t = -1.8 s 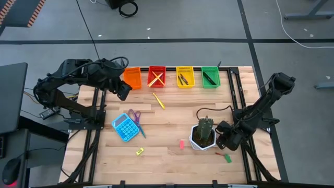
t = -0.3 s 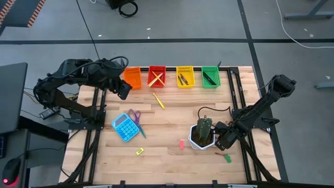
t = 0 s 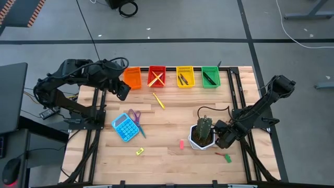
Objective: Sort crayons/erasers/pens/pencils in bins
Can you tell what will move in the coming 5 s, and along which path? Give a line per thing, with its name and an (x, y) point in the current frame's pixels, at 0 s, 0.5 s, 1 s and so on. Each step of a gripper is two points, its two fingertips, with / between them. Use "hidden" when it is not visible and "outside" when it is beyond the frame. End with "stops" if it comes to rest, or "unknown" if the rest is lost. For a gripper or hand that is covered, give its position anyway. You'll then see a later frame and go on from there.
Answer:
brown crayon: hidden hidden hidden (210, 114) (207, 101) (194, 85) hidden hidden hidden (189, 77) (189, 77)
robot's left gripper: (129, 87)/(131, 88) (129, 87)/(131, 89) (129, 87)/(131, 89) (128, 86)/(130, 88) (132, 82)/(135, 84) (144, 75)/(146, 78) (141, 70)/(144, 73) (138, 67)/(141, 70) stops
robot's right gripper: (220, 136)/(221, 134) (221, 136)/(221, 135) (222, 133)/(223, 132) (217, 126)/(217, 125) (209, 106)/(210, 105) (195, 90)/(196, 90) (184, 81)/(185, 81) (185, 80)/(186, 79) (186, 78)/(188, 78) (185, 78)/(187, 78) (203, 89)/(206, 88)

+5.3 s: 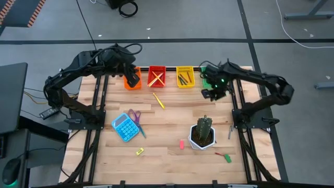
robot's left gripper: (135, 67)/(138, 71) (135, 68)/(138, 71) (136, 70)/(139, 72) (137, 72)/(140, 75) (132, 75)/(135, 79) (132, 75)/(135, 79) (133, 76)/(136, 80) (133, 78)/(137, 82) (134, 80)/(137, 84) (135, 83)/(138, 86) (135, 84)/(139, 88)
robot's right gripper: (211, 101)/(215, 101) (221, 119)/(226, 119) (220, 121)/(225, 121) (223, 127)/(228, 129) (230, 134)/(235, 135) (226, 137)/(231, 139) (228, 136)/(233, 137) (228, 134)/(233, 135) (228, 139)/(234, 140) (231, 136)/(238, 136) (228, 138)/(235, 138)

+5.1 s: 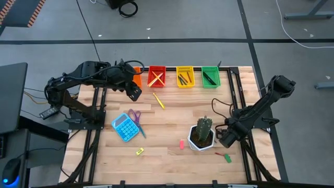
gray crayon: hidden hidden hidden hidden hidden hidden (201, 103) (196, 96) (190, 87) (184, 80) (185, 80)
robot's left gripper: (135, 85)/(139, 88) (136, 87)/(139, 90) (136, 87)/(139, 90) (136, 86)/(139, 89) (135, 84)/(139, 88) (136, 84)/(139, 88) (136, 84)/(139, 87) (135, 84)/(139, 87) (136, 83)/(140, 86) (145, 84)/(148, 86) (150, 84)/(153, 86)
robot's right gripper: (227, 137)/(233, 138) (224, 132)/(231, 133) (225, 133)/(229, 133) (225, 131)/(226, 131) (219, 131)/(220, 131) (216, 124)/(217, 123) (205, 107)/(206, 107) (190, 82)/(191, 82) (187, 77)/(187, 77) stops

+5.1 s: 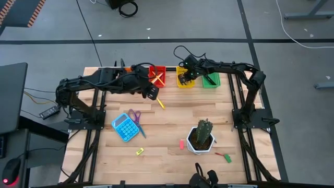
robot's left gripper: (151, 84)/(155, 86) (169, 70)/(172, 71) (170, 61)/(173, 62) (174, 73)/(176, 75) (160, 75)/(162, 79) (157, 75)/(158, 79) (156, 71)/(158, 75) (155, 68)/(158, 72) stops
robot's right gripper: (186, 78)/(187, 78) (190, 80)/(193, 79) (198, 88)/(202, 87) (203, 103)/(209, 103) (211, 117)/(216, 119) (221, 125)/(227, 127) (229, 123)/(234, 125) (229, 126)/(235, 128) stops

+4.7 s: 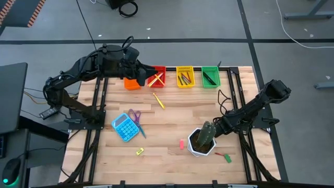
robot's left gripper: (155, 69)/(158, 72) (154, 70)/(157, 72) (154, 69)/(157, 71) (153, 70)/(156, 72) (151, 75)/(155, 77) (151, 76)/(154, 78) (150, 76)/(153, 79) (150, 81)/(154, 85) (151, 83)/(154, 86) (151, 82)/(154, 85) (150, 76)/(153, 79)
robot's right gripper: (230, 128)/(235, 130) (230, 129)/(235, 130) (228, 130)/(234, 131) (226, 129)/(232, 131) (223, 129)/(228, 131) (215, 127)/(220, 129) (216, 122)/(221, 123) (215, 121)/(218, 122) (216, 121)/(217, 121) (214, 120)/(216, 120) (205, 111)/(206, 111)

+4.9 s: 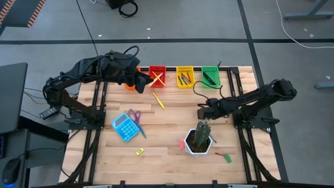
robot's left gripper: (150, 77)/(153, 80) (148, 63)/(152, 66) (142, 52)/(146, 55) (139, 55)/(143, 58) (140, 53)/(144, 57) (140, 53)/(144, 56) (140, 53)/(144, 56) (140, 54)/(144, 56) (137, 61)/(141, 63) (144, 77)/(147, 79) (145, 80)/(148, 82)
robot's right gripper: (208, 115)/(209, 115) (195, 87)/(196, 87) (186, 77)/(187, 76) (188, 79)/(189, 78) (186, 77)/(187, 77) (187, 78)/(188, 78) (186, 79)/(189, 78) (191, 79)/(194, 78) (206, 100)/(209, 98) (215, 133)/(218, 131) (211, 137)/(214, 136)

